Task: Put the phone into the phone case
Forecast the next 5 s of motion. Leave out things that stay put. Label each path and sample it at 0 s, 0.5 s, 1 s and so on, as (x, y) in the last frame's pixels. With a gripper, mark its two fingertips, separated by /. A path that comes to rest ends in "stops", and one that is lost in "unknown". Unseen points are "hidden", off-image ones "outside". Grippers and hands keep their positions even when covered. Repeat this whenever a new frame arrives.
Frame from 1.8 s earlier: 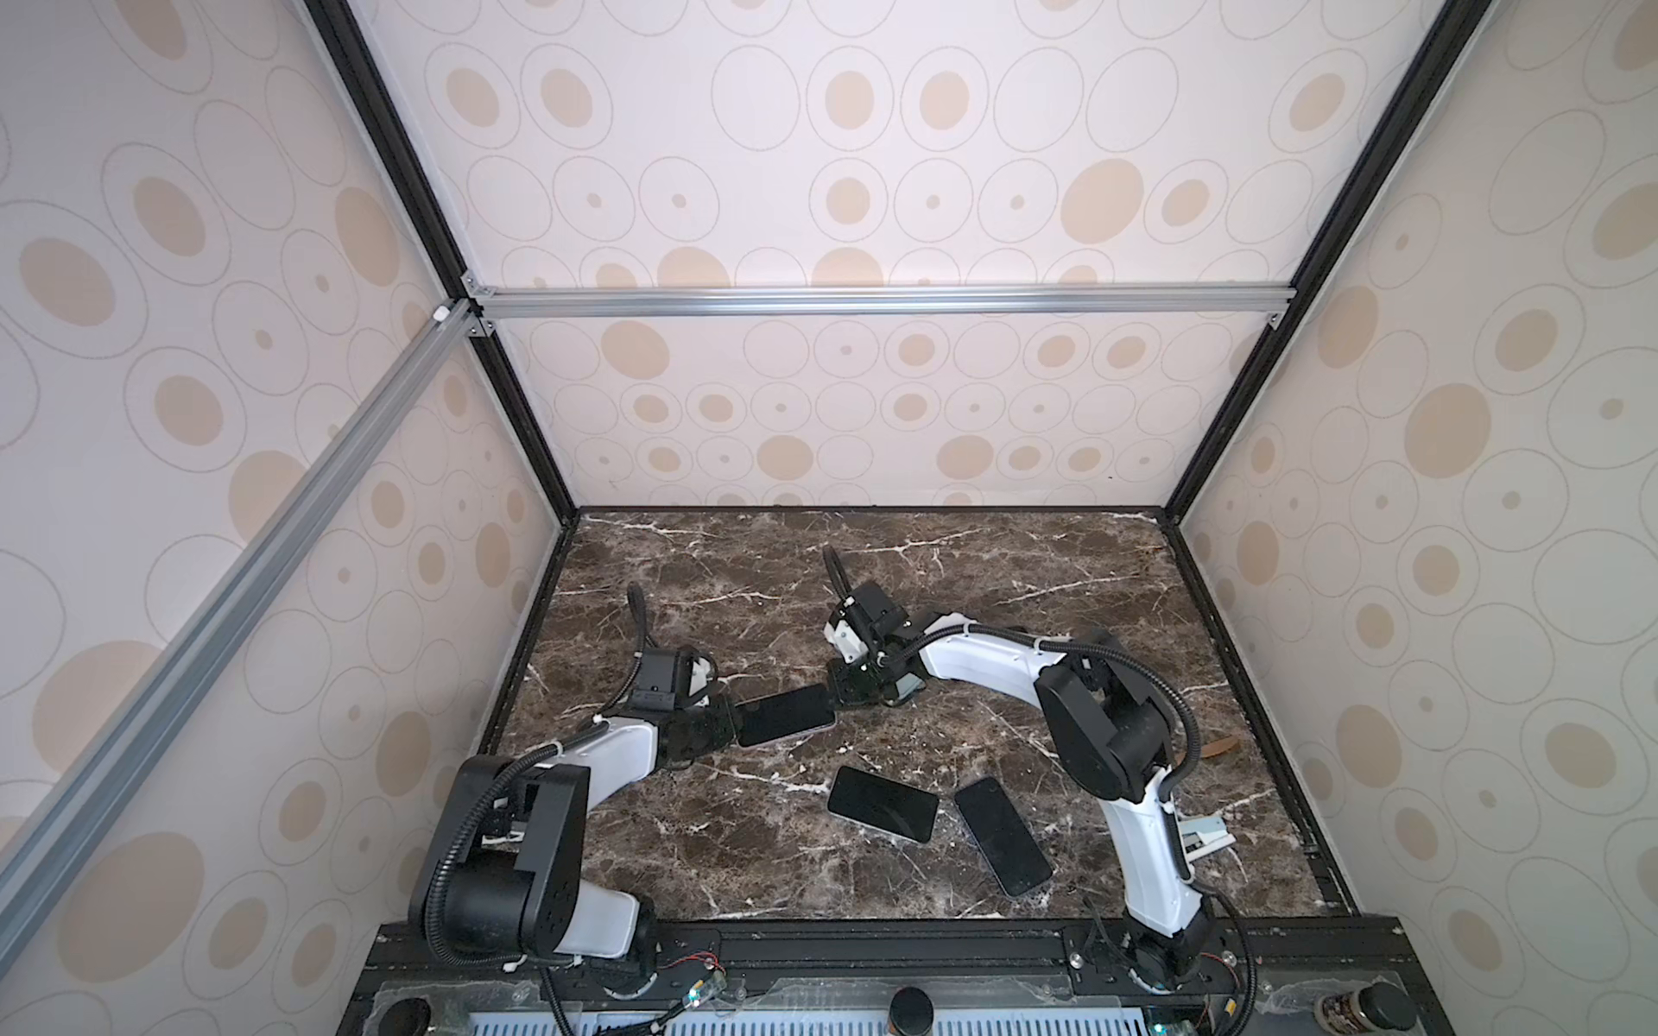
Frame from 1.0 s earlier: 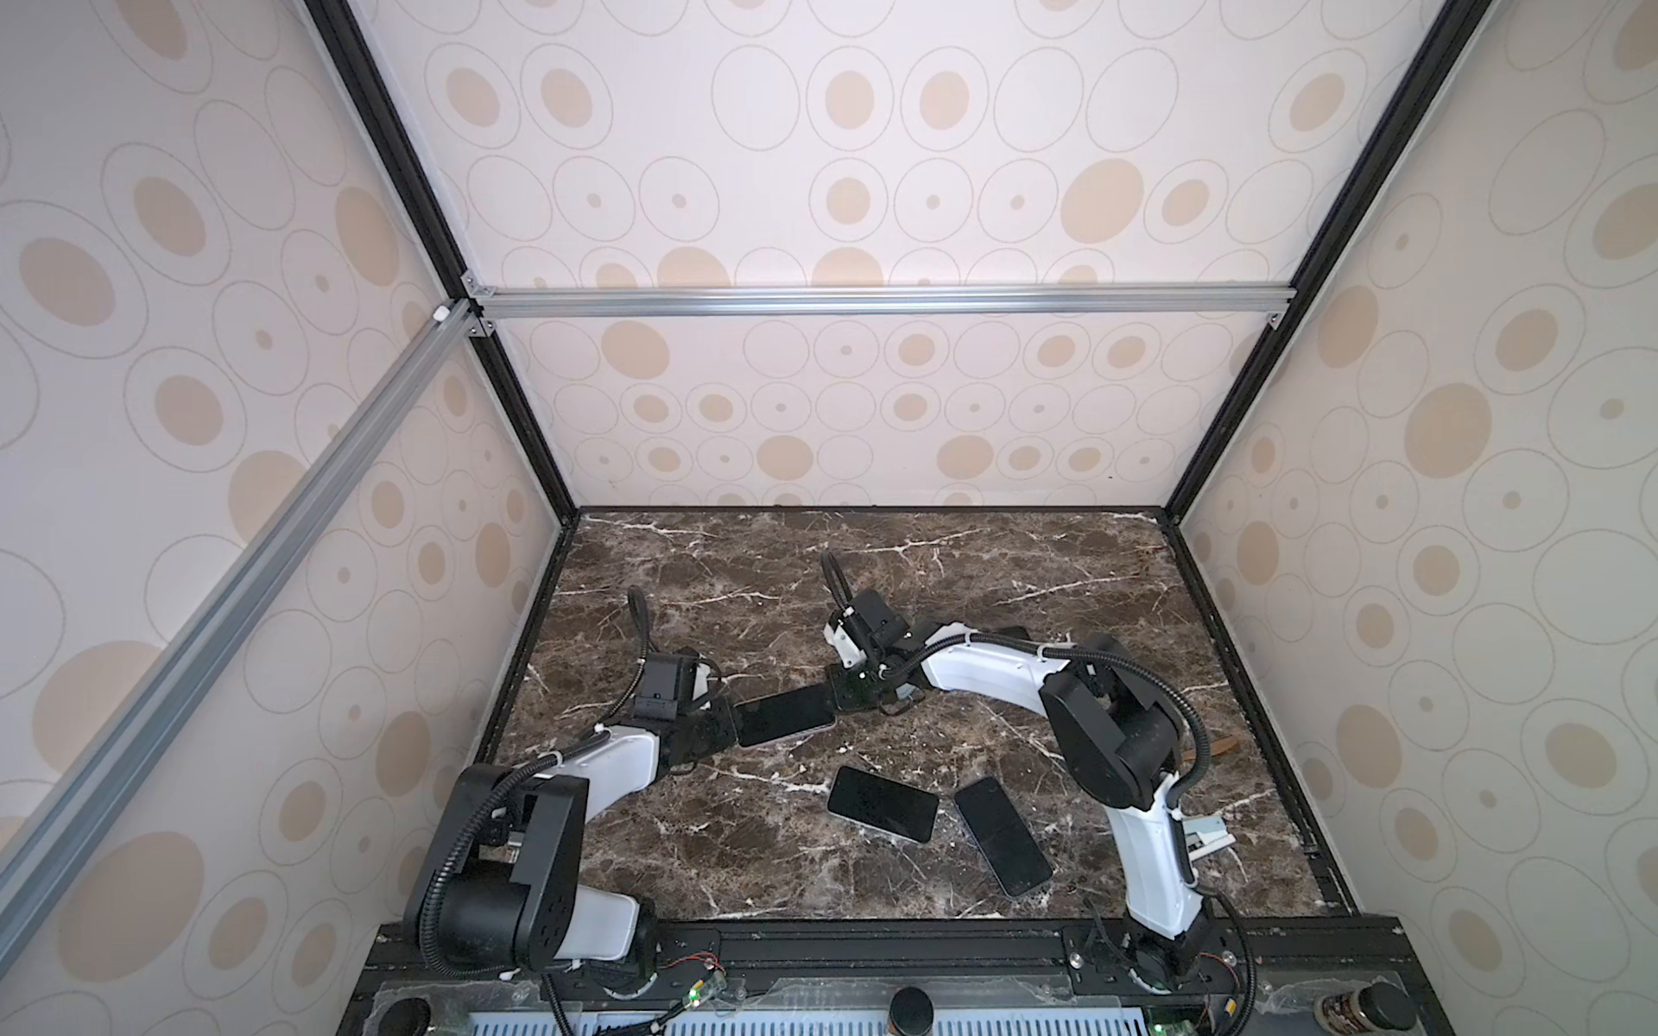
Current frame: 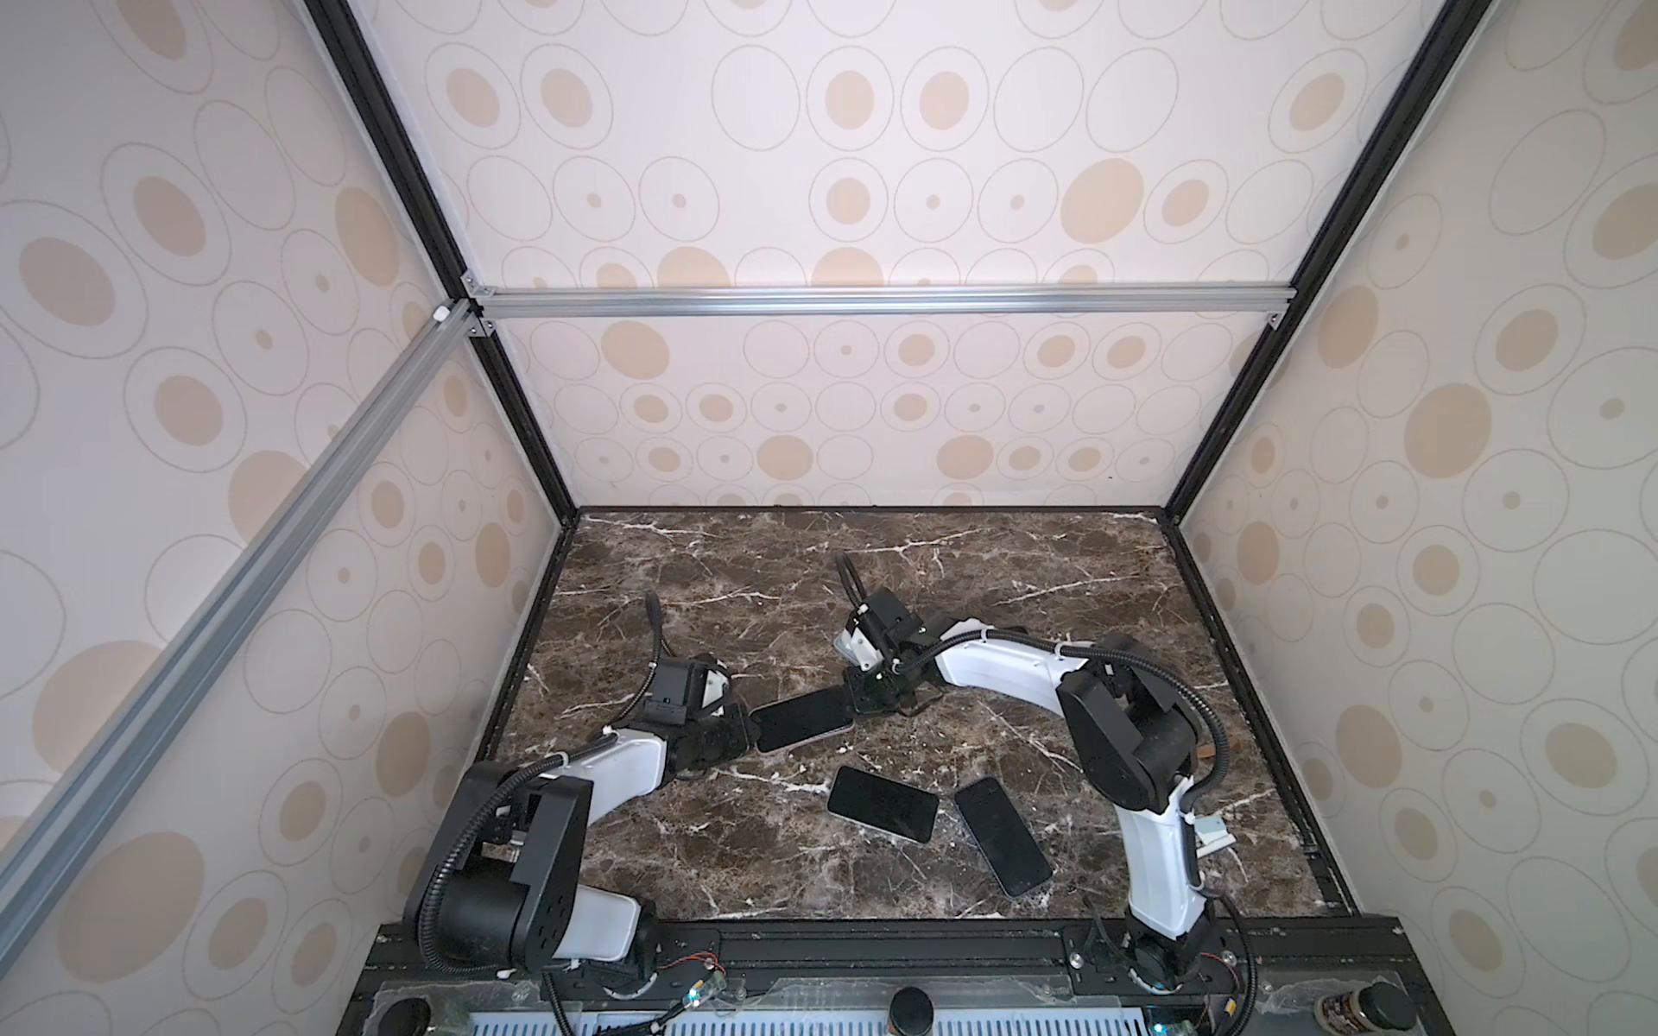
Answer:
robot's right gripper: (848, 716)/(853, 715) (846, 713)/(849, 712) (841, 697)/(845, 696) (848, 719)/(854, 718) (853, 727)/(856, 727) (853, 726)/(857, 725) (867, 727)/(878, 723) (835, 689)/(862, 683) (832, 731)/(856, 726) (838, 694)/(857, 690) (838, 691)/(846, 689)

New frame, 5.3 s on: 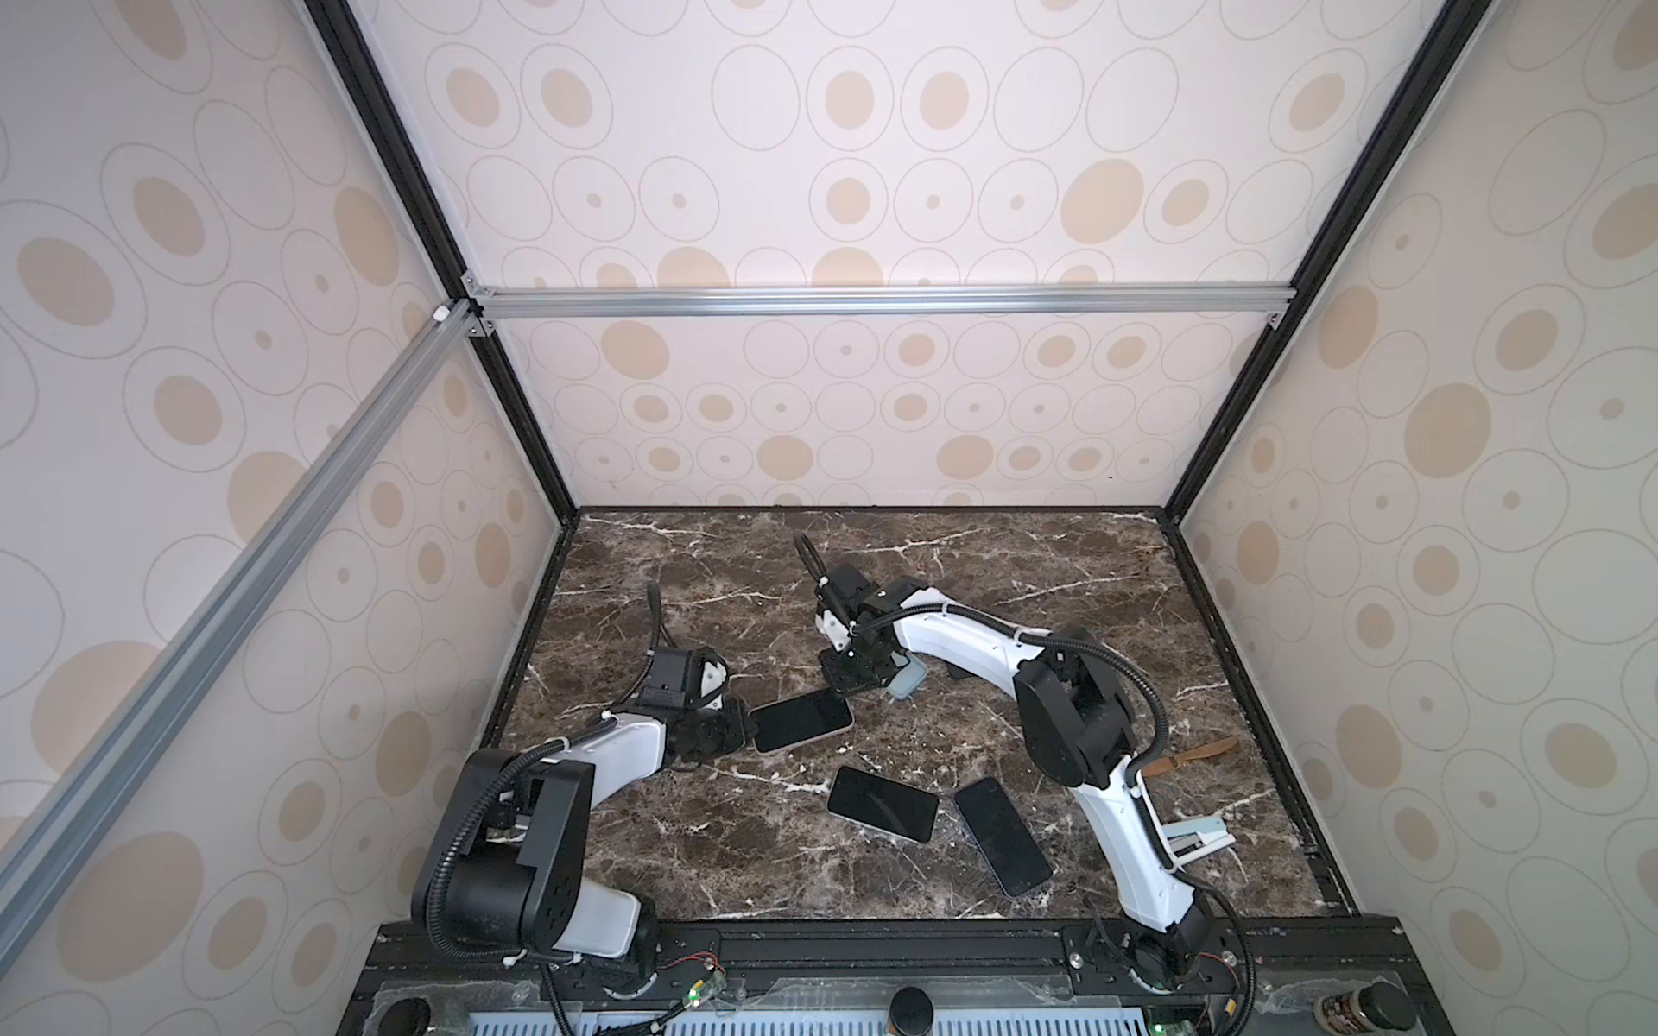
black phone in pink case: (800, 717) (800, 717) (800, 719) (799, 720) (798, 720) (798, 720) (797, 720) (796, 720) (775, 677) (745, 649) (736, 645)
robot's left gripper: (749, 732)/(756, 729) (751, 730)/(759, 727) (751, 729)/(758, 727) (739, 711)/(747, 709) (710, 665)/(726, 663) (687, 669)/(716, 666) (682, 668)/(712, 666) (681, 671)/(711, 668) (674, 670)/(704, 666) stops
robot's right gripper: (835, 694)/(842, 692) (840, 702)/(844, 701) (838, 703)/(843, 701) (821, 701)/(831, 693) (793, 725)/(819, 674) (797, 750)/(800, 694) (798, 747)/(797, 693) (794, 747)/(793, 705) (747, 687)/(776, 655) (710, 643)/(755, 629) (694, 621)/(744, 603)

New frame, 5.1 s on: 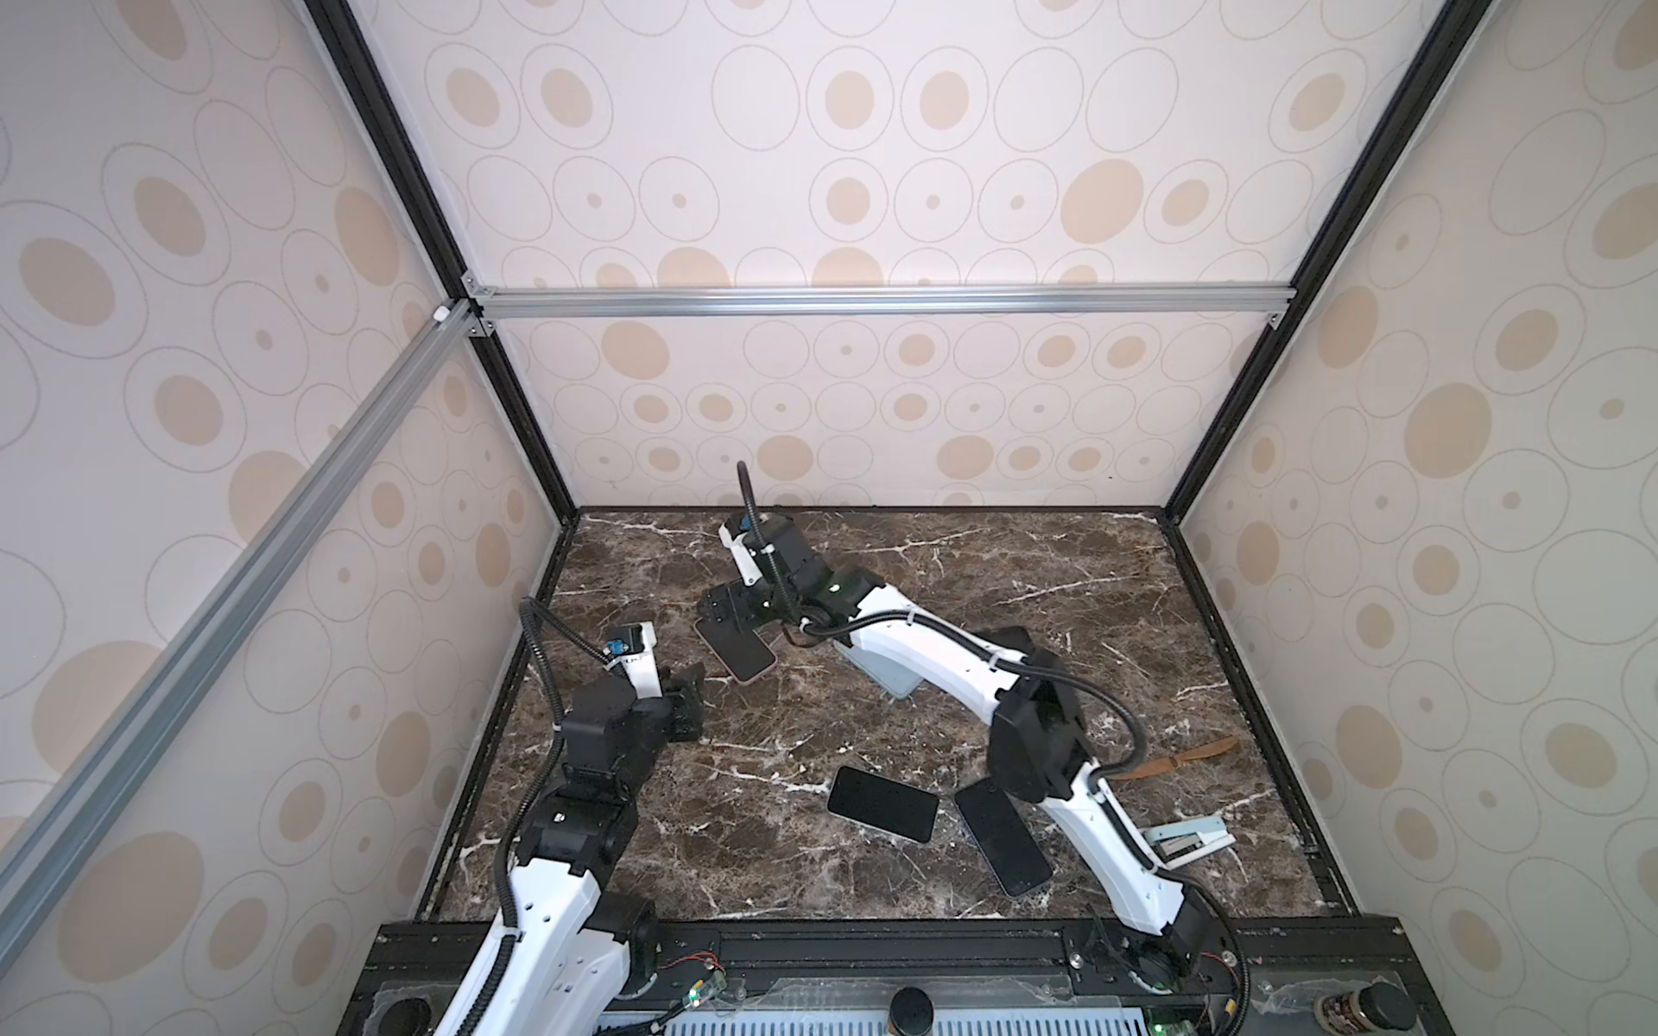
black phone with silver edge: (883, 803) (883, 803) (882, 804) (877, 811) (870, 814) (863, 805) (868, 754) (870, 717) stops
robot's left gripper: (674, 670)/(701, 666) (755, 672)/(779, 677) (788, 681)/(814, 691) (774, 675)/(805, 687) (750, 674)/(786, 683) (757, 689)/(792, 698) (793, 712)/(823, 721) (792, 698)/(823, 708) stops
robot's right gripper: (699, 608)/(750, 586) (820, 704)/(862, 658) (882, 818)/(911, 763) (869, 847)/(895, 788) (872, 847)/(891, 802) (864, 823)/(885, 781) (835, 759)/(855, 729) (854, 725)/(897, 682) (860, 729)/(903, 691) (862, 743)/(900, 708) (857, 738)/(890, 704)

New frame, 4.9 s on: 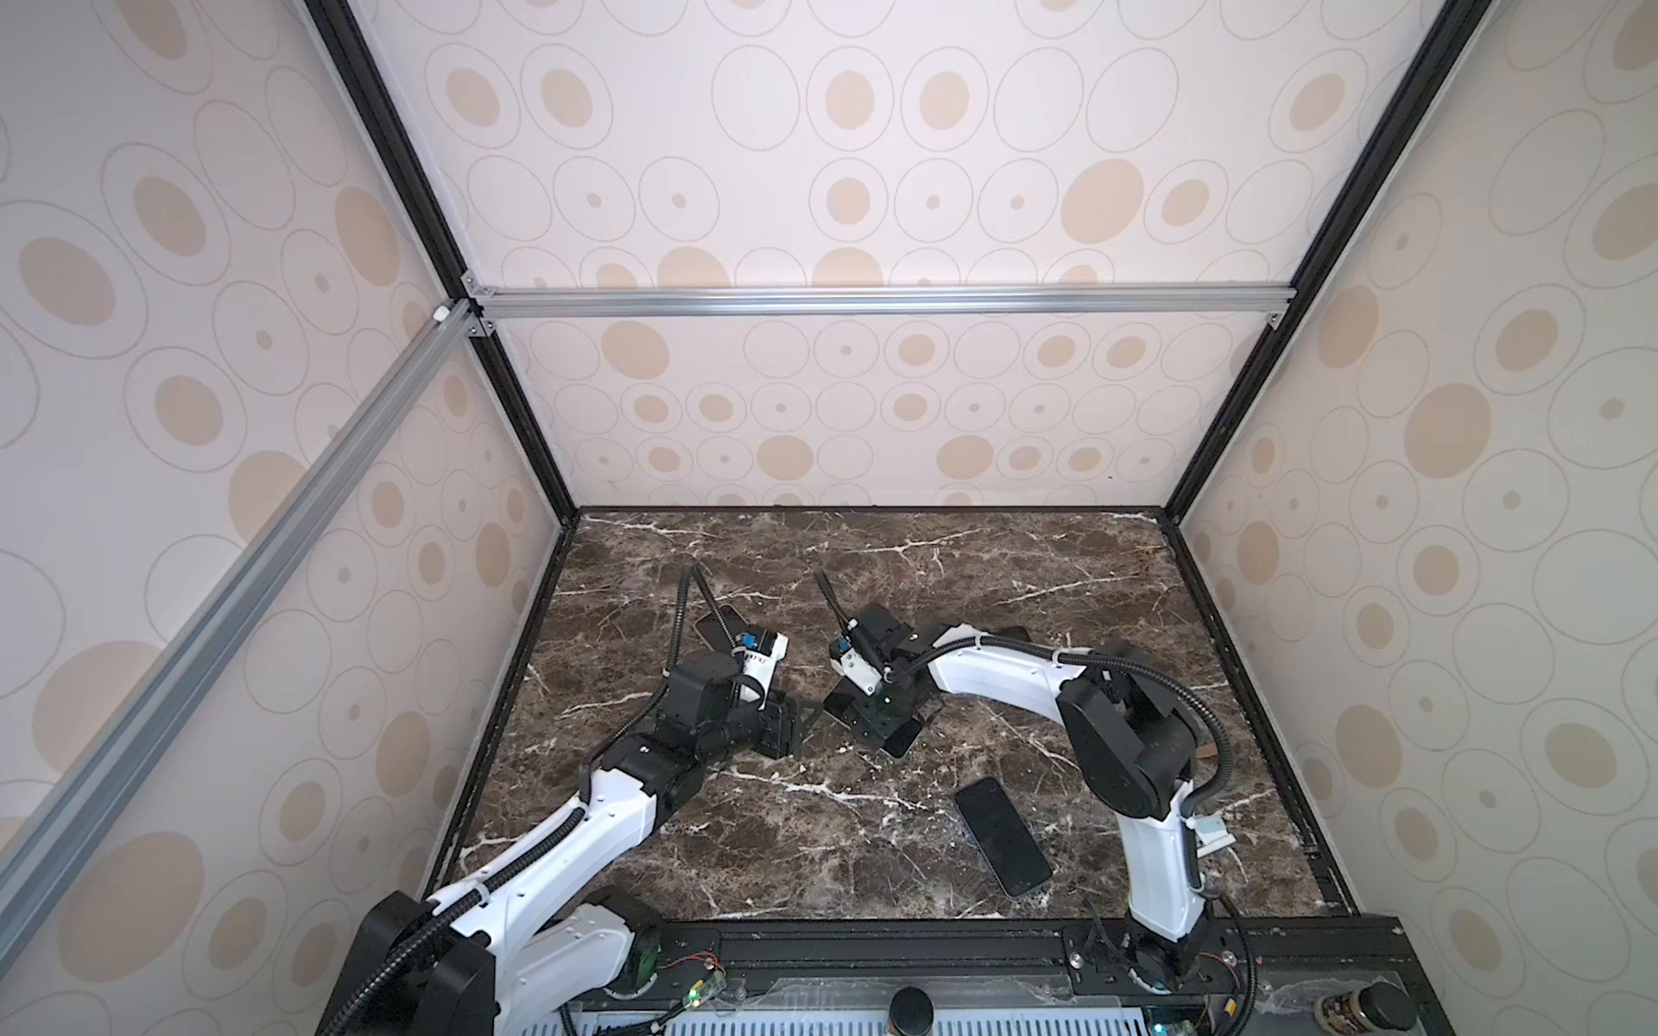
black phone with silver edge: (873, 717) (873, 720) (871, 726) (860, 725) (842, 717) (839, 712) (833, 661) (828, 618) (826, 601) (826, 598) (882, 582)
robot's left gripper: (791, 699)/(822, 708) (791, 699)/(822, 708) (784, 700)/(816, 708) (790, 710)/(820, 715) (796, 717)/(820, 716) (816, 706)/(818, 706) (805, 669)/(807, 670) (788, 615)/(789, 617) (785, 606)/(785, 608) (785, 601)/(785, 602) (749, 575)/(769, 576)
robot's right gripper: (858, 738)/(893, 705) (860, 735)/(887, 706) (866, 742)/(892, 710) (850, 748)/(873, 713) (830, 749)/(851, 712) (826, 743)/(848, 704) (835, 651)/(870, 605) (866, 613)/(877, 584) (856, 599)/(854, 594) (860, 598)/(859, 596) (889, 589)/(889, 587)

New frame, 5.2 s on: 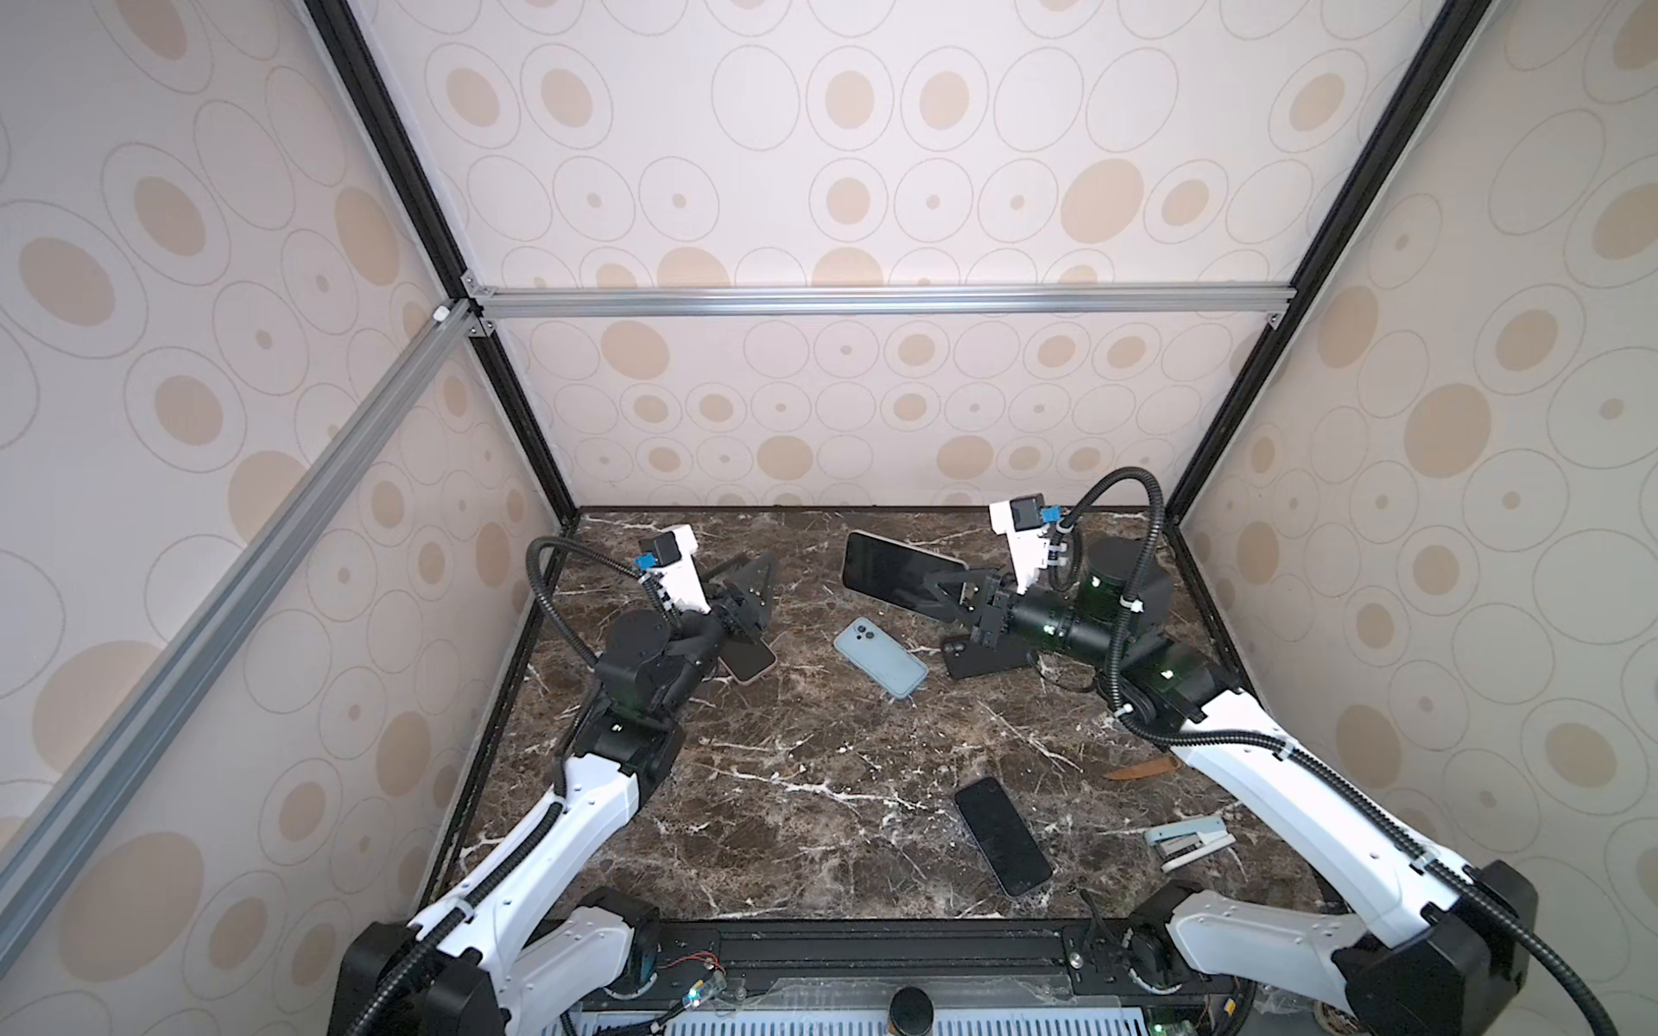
black phone with silver edge: (904, 575) (962, 617) (982, 619) (976, 628) (971, 633) (952, 650) (915, 664) (893, 684) (889, 701) (886, 712) (861, 720)
light blue phone case: (881, 658) (881, 658) (881, 658) (881, 658) (880, 662) (865, 693) (853, 710) (848, 714) (847, 723) (847, 736) (848, 738)
robot's left gripper: (749, 558)/(773, 557) (828, 562)/(850, 563) (847, 607)/(864, 610) (838, 627)/(849, 629) (828, 645)/(839, 647) (814, 710)/(828, 711) (797, 734)/(811, 734) (797, 732)/(807, 732) (795, 745)/(802, 746) (791, 717)/(803, 717) (791, 743)/(802, 742)
robot's right gripper: (926, 577)/(928, 577) (974, 618)/(977, 617) (995, 621)/(998, 620) (985, 626)/(988, 625) (981, 630)/(984, 629) (965, 638)/(967, 637) (921, 663)/(923, 663) (897, 675)/(899, 675) (906, 704)/(908, 704) (896, 705)/(898, 705) (873, 709)/(875, 710)

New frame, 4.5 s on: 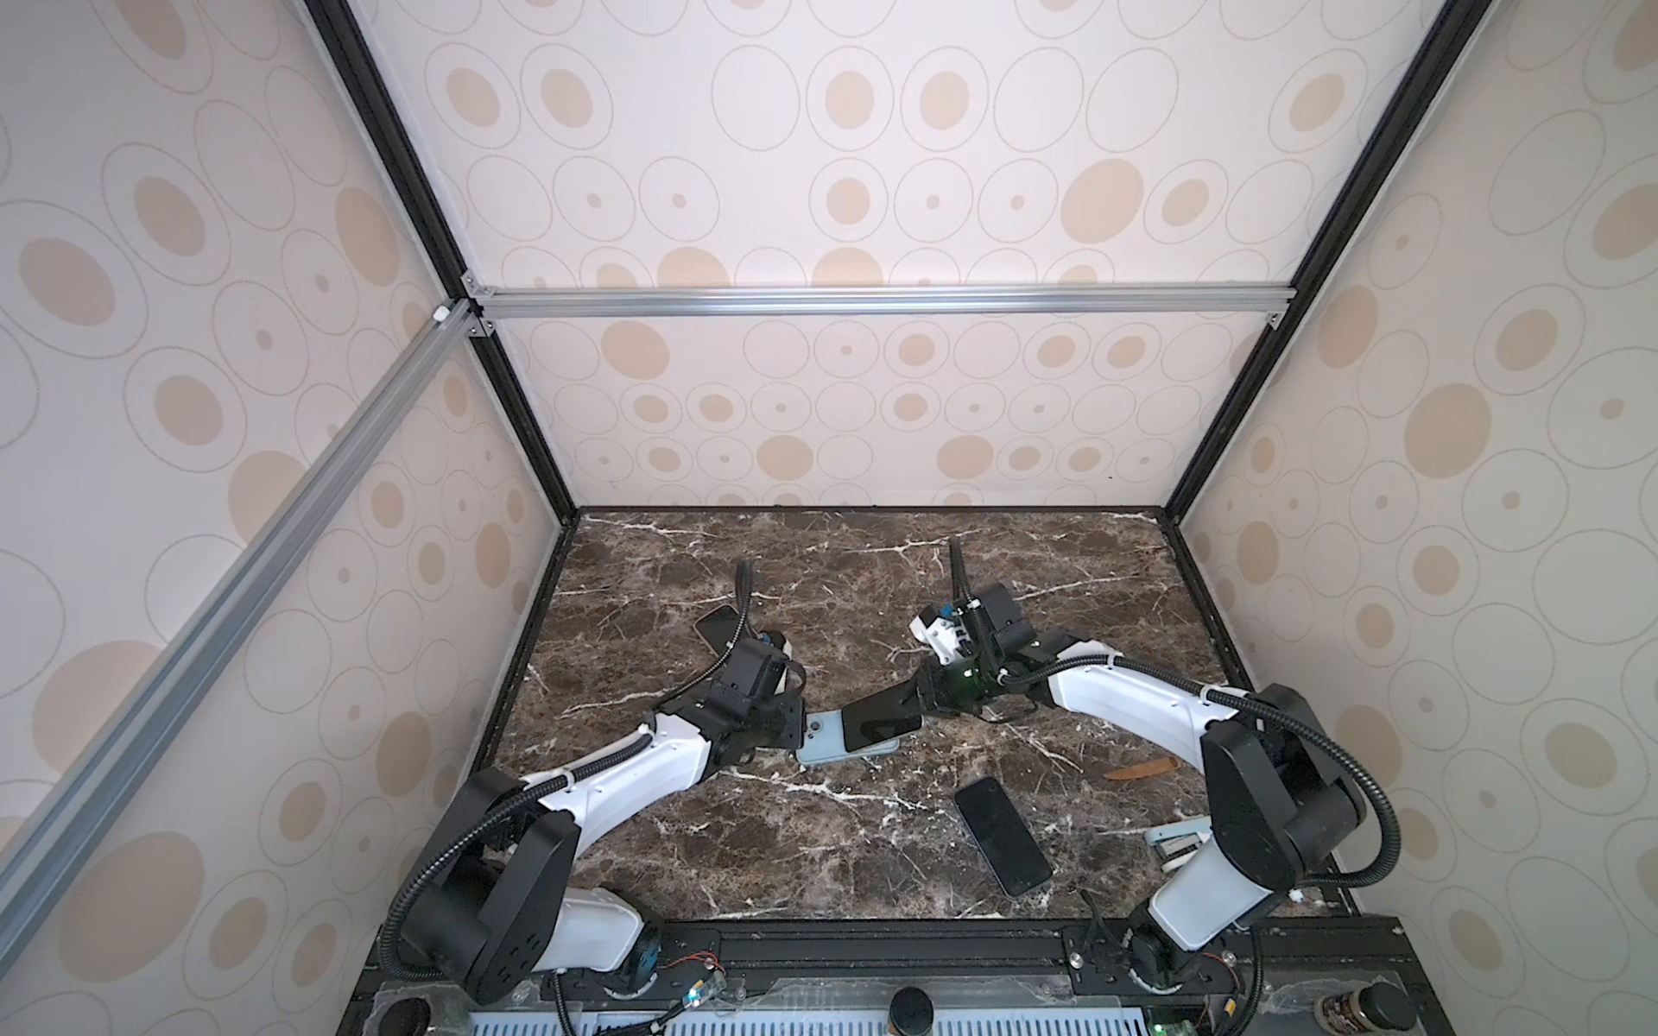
black phone with silver edge: (886, 712) (861, 720) (855, 723) (849, 727) stops
robot's right gripper: (896, 705)/(898, 705) (873, 709)/(875, 710) (868, 712)/(870, 713) (868, 718)/(870, 719) (867, 723)/(868, 724) (869, 727)/(875, 730) (873, 727)/(889, 732) stops

